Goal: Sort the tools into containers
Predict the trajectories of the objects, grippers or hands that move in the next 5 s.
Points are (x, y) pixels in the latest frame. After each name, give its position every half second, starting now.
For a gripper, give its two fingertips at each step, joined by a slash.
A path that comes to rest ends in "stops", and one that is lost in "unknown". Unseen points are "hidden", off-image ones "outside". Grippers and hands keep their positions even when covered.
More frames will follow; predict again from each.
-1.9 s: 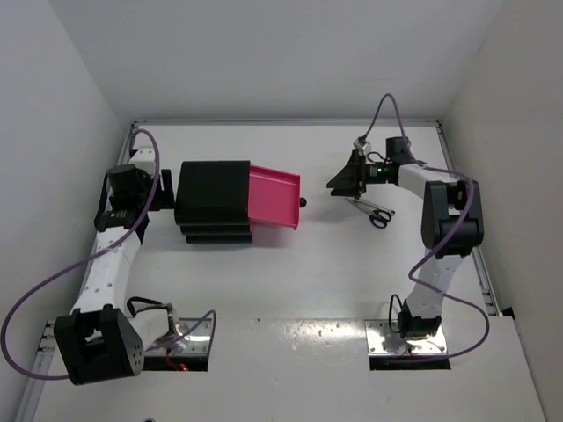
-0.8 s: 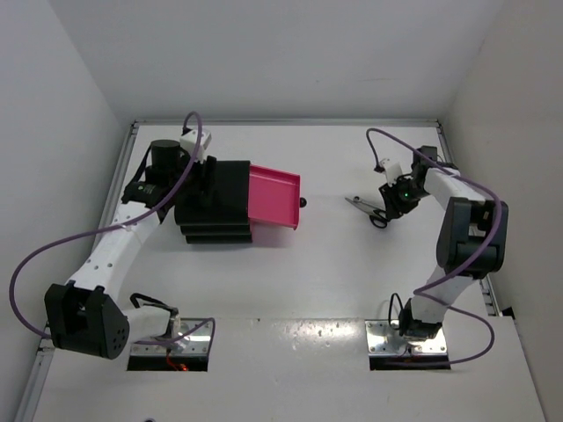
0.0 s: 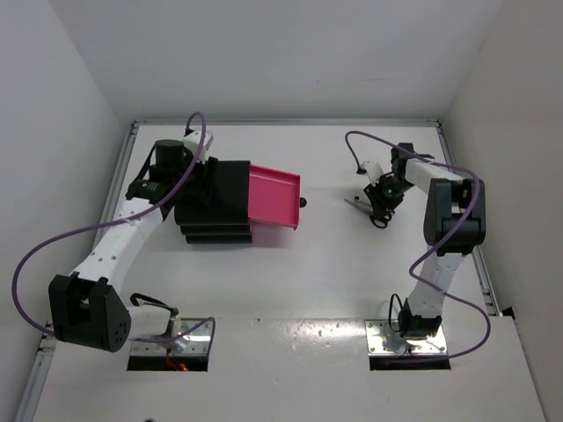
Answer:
black-handled scissors: (370, 213) (370, 213) (371, 211) (368, 202) (320, 177) (286, 184) (274, 191) (275, 196) (275, 202) stops
robot's right gripper: (376, 218)/(381, 213) (376, 221)/(383, 214) (381, 219)/(384, 216) (378, 215)/(380, 213) (330, 185)/(331, 183) (293, 197)/(294, 196) (280, 202)/(282, 201) (285, 207)/(287, 206) (277, 198)/(283, 193) (312, 183)/(316, 183) (322, 203)/(322, 213)

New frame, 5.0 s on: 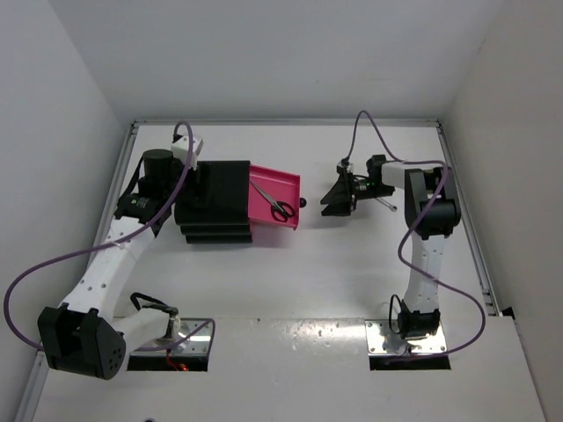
black-handled scissors: (274, 203) (274, 203) (274, 203) (275, 203) (274, 202) (264, 201) (248, 201) hidden hidden hidden hidden
black drawer cabinet: (214, 201) (214, 201) (214, 201) (214, 201) (214, 201) (213, 202) (212, 204) (213, 202) (213, 202) (221, 201) (240, 195)
pink drawer with black knob: (274, 197) (274, 197) (274, 197) (274, 197) (272, 196) (262, 195) (247, 195) (229, 193) (225, 192) (231, 190) (249, 183)
robot's left gripper: (184, 177)/(208, 184) (184, 178)/(208, 185) (184, 179)/(208, 187) (185, 180)/(208, 188) (184, 182)/(208, 189) (184, 182)/(208, 189) (182, 182)/(206, 188) (126, 182)/(152, 179) (150, 201)/(171, 201) (172, 208)/(189, 210) (196, 201)/(210, 202)
robot's right gripper: (321, 203)/(322, 214) (310, 205)/(310, 214) (303, 206)/(303, 213) (301, 202)/(301, 206) (301, 200)/(301, 203) (291, 199)/(291, 202) (276, 199)/(277, 201) (257, 192)/(259, 195) (249, 193)/(252, 198) (255, 194)/(258, 199) (274, 187)/(276, 193)

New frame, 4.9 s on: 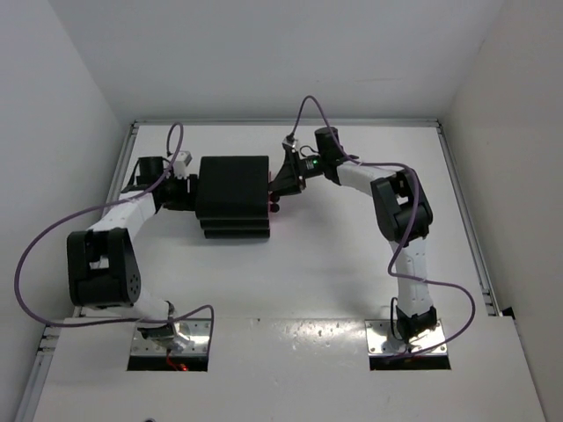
black-handled scissors: hidden hidden hidden (309, 178) (312, 187) (303, 187) (296, 184) (296, 184) (296, 184) (294, 184) hidden
black drawer cabinet: (234, 196) (267, 187) stops
pink drawer with black knob: (244, 185) (275, 175) (281, 175) (303, 172) (312, 180) (301, 180) (293, 178) (293, 178) (293, 178) (291, 178) (283, 178)
robot's left gripper: (189, 203)/(204, 204) (221, 198)/(234, 200) (226, 194)/(240, 196) (211, 180)/(230, 182) (178, 173)/(199, 172) (192, 181)/(211, 182) (197, 185)/(216, 186) (197, 185)/(216, 186) (197, 187)/(215, 189) (196, 187)/(215, 189) (204, 191)/(221, 193)
robot's right gripper: (268, 189)/(270, 195) (299, 174)/(301, 180) (304, 175)/(306, 182) (322, 168)/(324, 176) (342, 180)/(345, 187) (316, 190)/(318, 197) (306, 179)/(309, 190) (336, 186)/(339, 196) (339, 192)/(339, 193) (320, 193)/(320, 193) (309, 192)/(309, 192)

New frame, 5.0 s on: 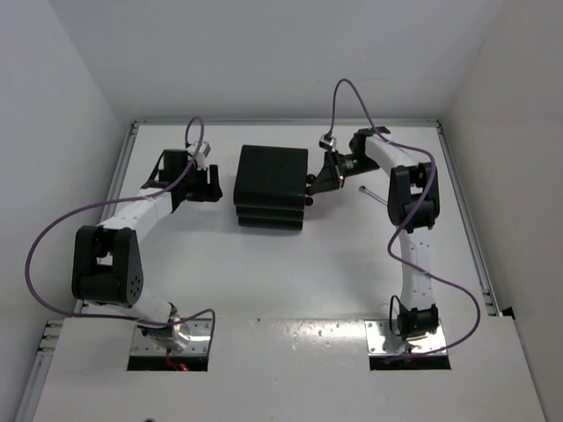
silver wrench: (378, 199) (378, 199) (378, 199) (378, 199) (378, 199) (378, 199) (379, 198) (357, 168) (303, 147) (270, 162) (272, 166)
robot's left gripper: (205, 191)/(222, 193) (211, 203)/(227, 205) (188, 184)/(210, 187) (178, 185)/(203, 190) (176, 186)/(201, 190) (178, 187)/(202, 192) (177, 187)/(202, 192) (170, 185)/(197, 189) (170, 188)/(197, 191) stops
robot's right gripper: (309, 192)/(309, 192) (313, 188)/(313, 191) (371, 191)/(378, 191) (381, 188)/(391, 180) (372, 198)/(380, 191) (373, 202)/(381, 195) (379, 200)/(379, 200) (370, 156)/(371, 156) (286, 145)/(286, 145) (271, 161)/(272, 161) (270, 167)/(272, 165)

